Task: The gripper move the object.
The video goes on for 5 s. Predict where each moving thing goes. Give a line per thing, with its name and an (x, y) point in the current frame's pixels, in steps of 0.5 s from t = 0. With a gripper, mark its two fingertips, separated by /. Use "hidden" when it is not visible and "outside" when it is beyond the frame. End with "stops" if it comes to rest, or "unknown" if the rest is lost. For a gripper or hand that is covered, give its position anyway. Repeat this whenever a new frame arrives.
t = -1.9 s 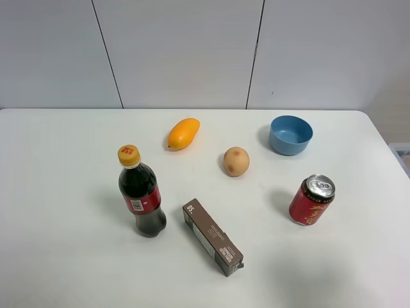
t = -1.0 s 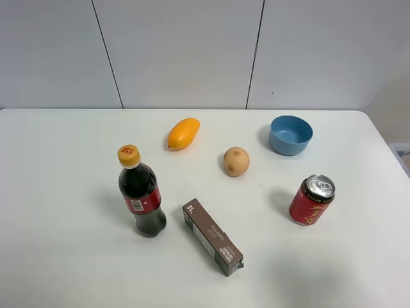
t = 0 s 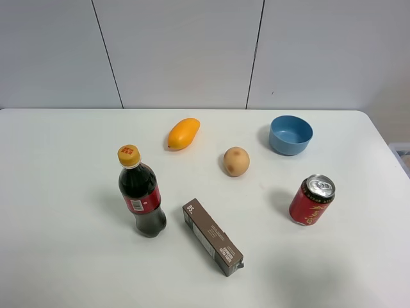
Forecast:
black robot gripper: outside outside (12, 73)/(60, 60) (87, 48)/(145, 39) (164, 65)/(227, 63) (218, 101)/(283, 86) (244, 131)/(309, 107) (262, 158)/(325, 134) (278, 166)/(342, 155) (293, 164)/(358, 168) (265, 177)/(325, 188)

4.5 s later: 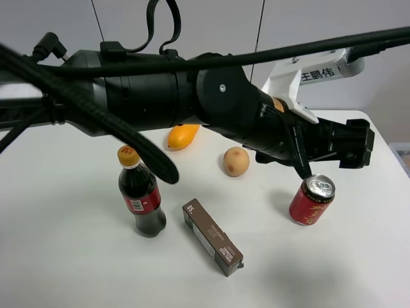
long brown coffee box: (213, 237) (213, 237) (213, 237) (213, 237) (213, 237) (213, 237) (213, 237) (213, 237) (215, 237) (219, 235) (220, 233)
black robot gripper: (293, 164)/(359, 167) (264, 178)/(323, 189) (235, 192)/(288, 210) (207, 200)/(255, 224) (199, 203)/(249, 223) (194, 217)/(247, 213) (189, 225)/(240, 208) (192, 231)/(238, 212) (197, 232)/(239, 214) (203, 227)/(235, 216) (208, 222)/(228, 220)

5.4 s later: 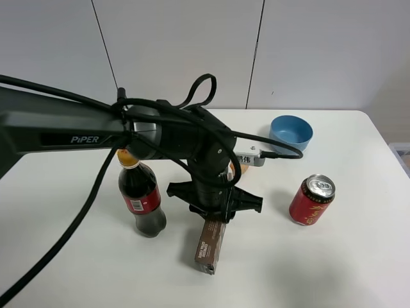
long brown coffee box: (214, 233) (222, 219) (248, 183) (241, 105) (151, 51) (110, 86) (121, 143) (128, 164) (131, 169) stops
black robot gripper: (206, 219)/(227, 222) (216, 202)/(238, 209) (240, 162)/(268, 173) (233, 78)/(264, 91) (142, 28)/(170, 40) (105, 67)/(126, 78) (121, 128)/(136, 136) (131, 150)/(144, 158) (131, 152)/(151, 166) (126, 134)/(154, 154) (91, 93)/(116, 109)

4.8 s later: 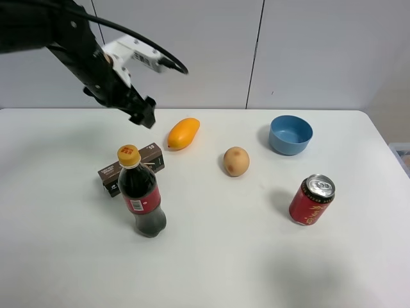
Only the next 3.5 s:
black robot gripper: (122, 109)/(150, 127) (27, 58)/(43, 71) outside outside outside outside outside outside

